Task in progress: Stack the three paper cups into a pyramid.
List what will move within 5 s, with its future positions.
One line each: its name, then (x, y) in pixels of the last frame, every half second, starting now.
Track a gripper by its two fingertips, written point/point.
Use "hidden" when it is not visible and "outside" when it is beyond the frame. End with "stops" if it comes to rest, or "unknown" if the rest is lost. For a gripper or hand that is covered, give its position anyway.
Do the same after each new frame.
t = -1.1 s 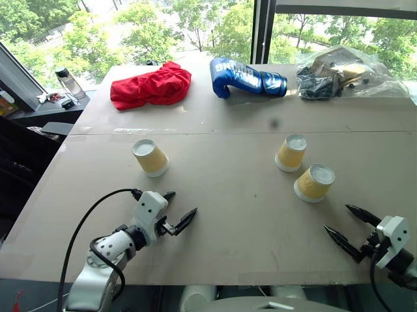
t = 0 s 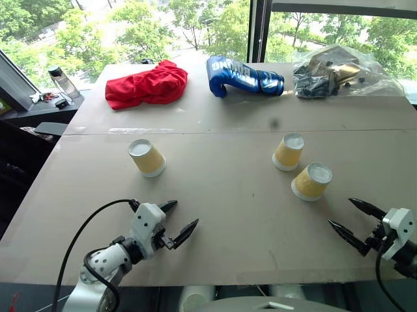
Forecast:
yellow paper cup: (311, 182) (310, 181) (309, 182) (276, 169) (238, 154) (236, 153) (233, 153) (232, 152) (230, 152) stops
yellow paper cup: (288, 152) (287, 151) (287, 151) (287, 151) (285, 150) (283, 149) (282, 149) (279, 149) (270, 150) (261, 152) (256, 153)
yellow paper cup: (148, 158) (145, 157) (145, 157) (143, 156) (139, 155) (138, 157) stops
left gripper: (177, 201)/(199, 218) (192, 161)/(207, 190) (198, 157)/(212, 189) (182, 156)/(200, 183) (165, 159)/(186, 180) (176, 152)/(195, 175) (187, 146)/(204, 171) (193, 142)/(210, 168) (193, 145)/(209, 171) (192, 147)/(208, 174) (190, 151)/(207, 177)
right gripper: (348, 198)/(328, 220) (332, 163)/(309, 185) (320, 164)/(304, 180) (284, 152)/(269, 165) (245, 137)/(230, 151) (265, 134)/(245, 147) (284, 132)/(260, 144) (292, 133)/(267, 144) (282, 134)/(259, 147) (272, 136)/(251, 149) (269, 136)/(247, 154)

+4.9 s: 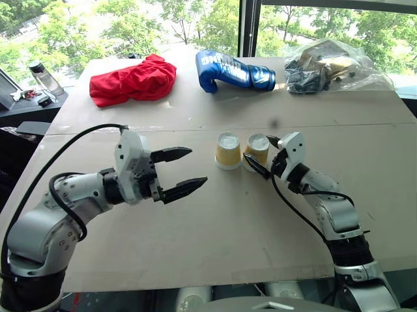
yellow paper cup: (228, 151) (229, 151) (232, 151) (233, 151) (233, 151) (233, 151) (237, 151) (235, 151) stops
yellow paper cup: (255, 153) (256, 153) (260, 153) stops
yellow paper cup: (136, 159) (137, 158) (142, 155) (143, 155) (143, 155) (141, 154) (156, 118) (235, 109) (248, 121) (252, 126) (254, 128)
left gripper: (192, 150)/(208, 177) (179, 156)/(201, 176) (129, 158)/(164, 160) (117, 151)/(152, 150) (119, 148)/(152, 149) (126, 145)/(154, 143) (141, 109)/(168, 109) (232, 94)/(250, 108) (247, 106)/(263, 123) (251, 105)/(268, 132) (244, 115)/(262, 142)
right gripper: (265, 136)/(243, 153) (285, 137)/(264, 158) (291, 156)/(280, 188) (291, 155)/(281, 192) (285, 150)/(273, 186) (282, 152)/(271, 189) (287, 157)/(274, 193) (313, 153)/(294, 182) (320, 148)/(298, 175) (320, 145)/(298, 173) (323, 146)/(301, 173)

